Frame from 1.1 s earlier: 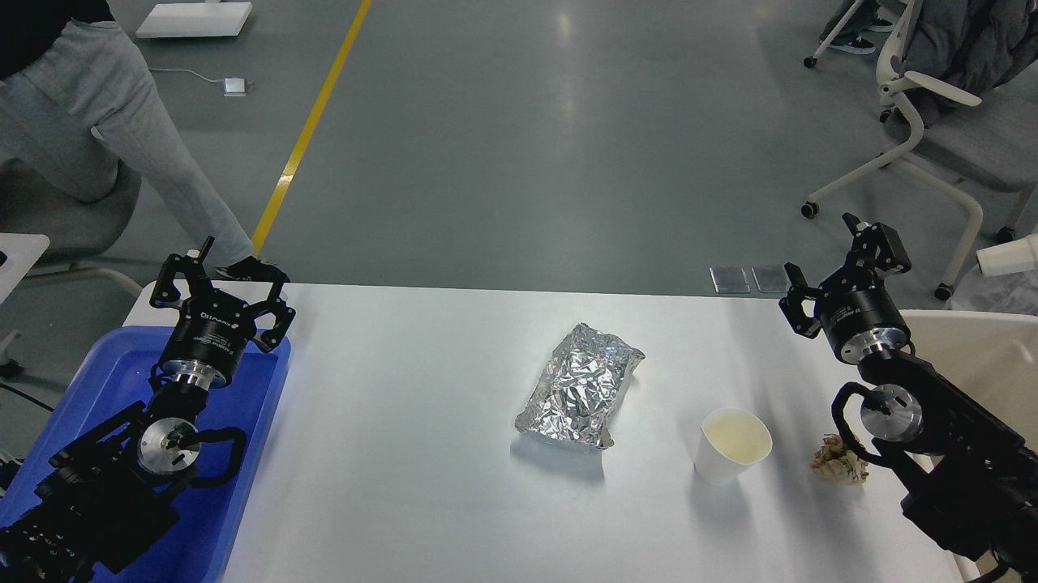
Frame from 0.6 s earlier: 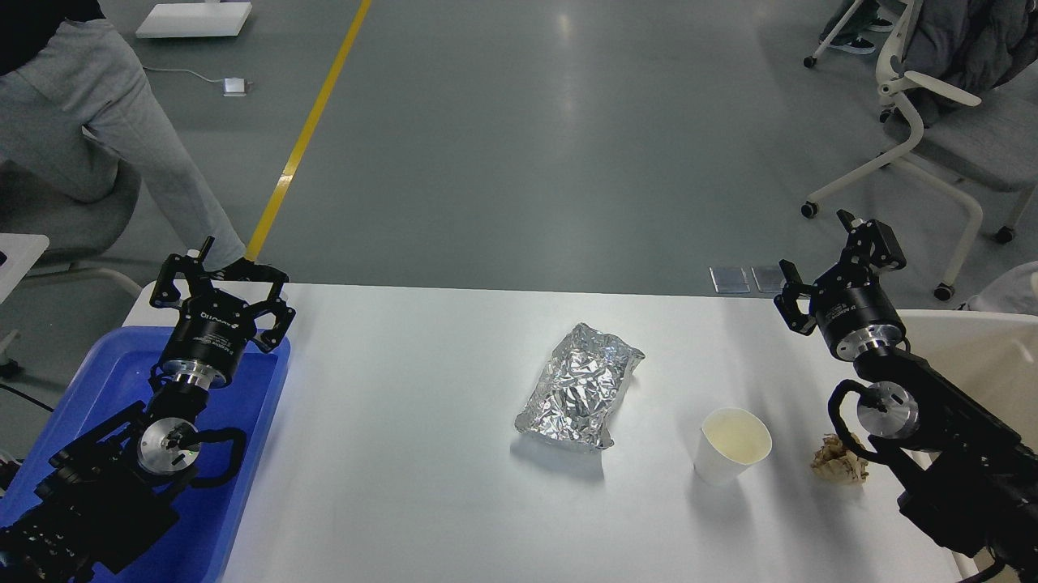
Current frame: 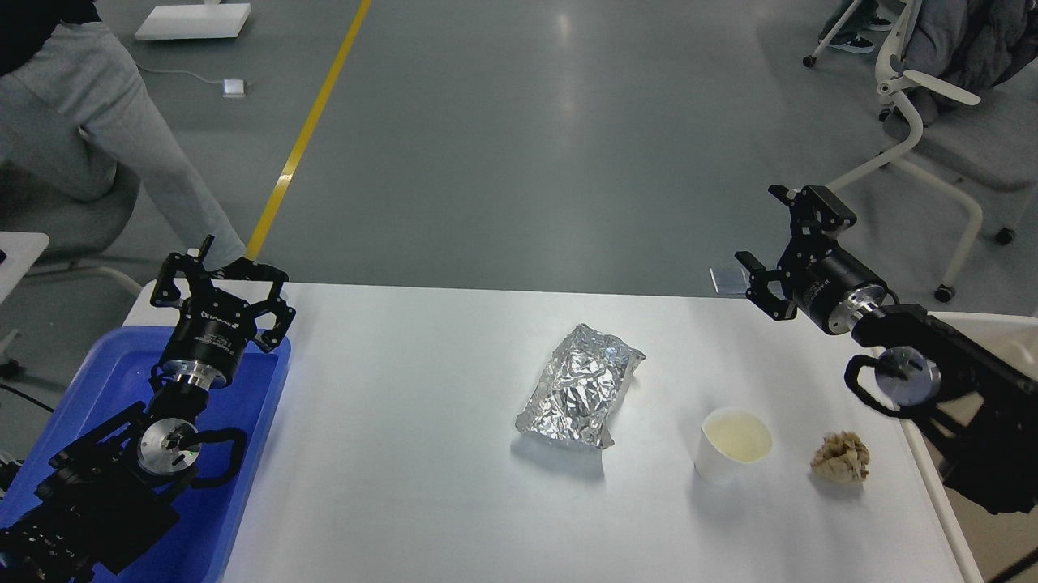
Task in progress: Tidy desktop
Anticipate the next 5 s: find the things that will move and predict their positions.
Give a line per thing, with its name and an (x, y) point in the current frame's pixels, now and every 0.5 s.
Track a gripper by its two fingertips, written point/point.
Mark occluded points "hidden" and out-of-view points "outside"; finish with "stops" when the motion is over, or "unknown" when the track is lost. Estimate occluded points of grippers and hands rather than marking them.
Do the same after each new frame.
white paper cup: (731, 445) (731, 445) (731, 445) (731, 445) (731, 445) (731, 445) (745, 412) (772, 351) (798, 290) (889, 245) (1001, 201)
robot's right gripper: (787, 184)/(751, 243) (694, 238)/(716, 285) (692, 333)/(743, 338) (709, 404)/(758, 392) (716, 421)/(764, 409) (736, 420)/(736, 420) (729, 411)/(729, 411) (762, 350)/(762, 350) (803, 270)/(803, 270) (888, 226)/(888, 226) outside

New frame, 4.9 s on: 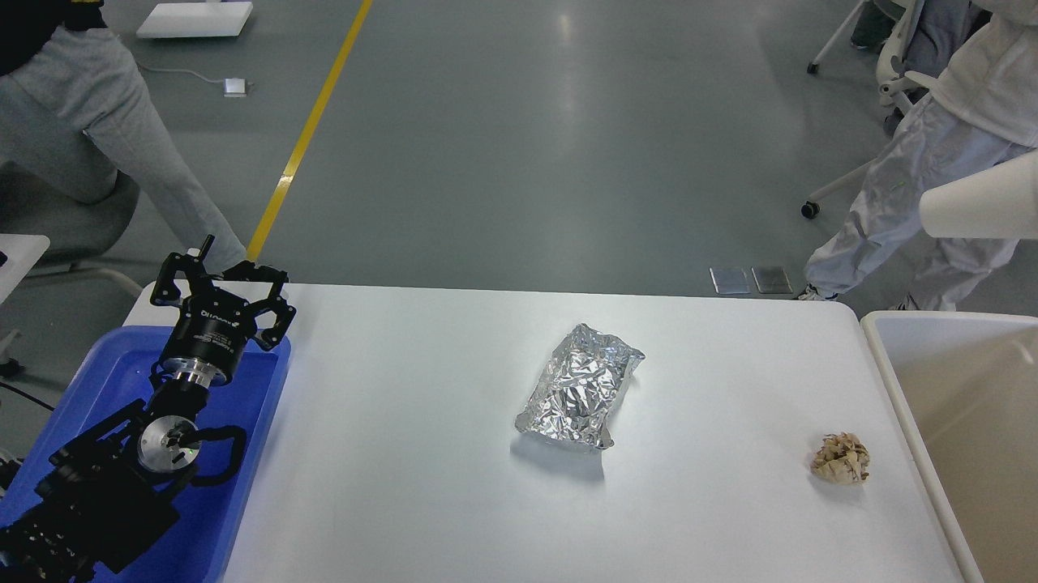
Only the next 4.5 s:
white paper cup: (994, 198) (1036, 222) (1036, 346) (1036, 400) (1036, 426) hidden hidden hidden hidden hidden
robot's right gripper: (1029, 190)/(1029, 190) outside outside outside outside outside outside outside outside/(987, 278) (958, 239)/(885, 277)

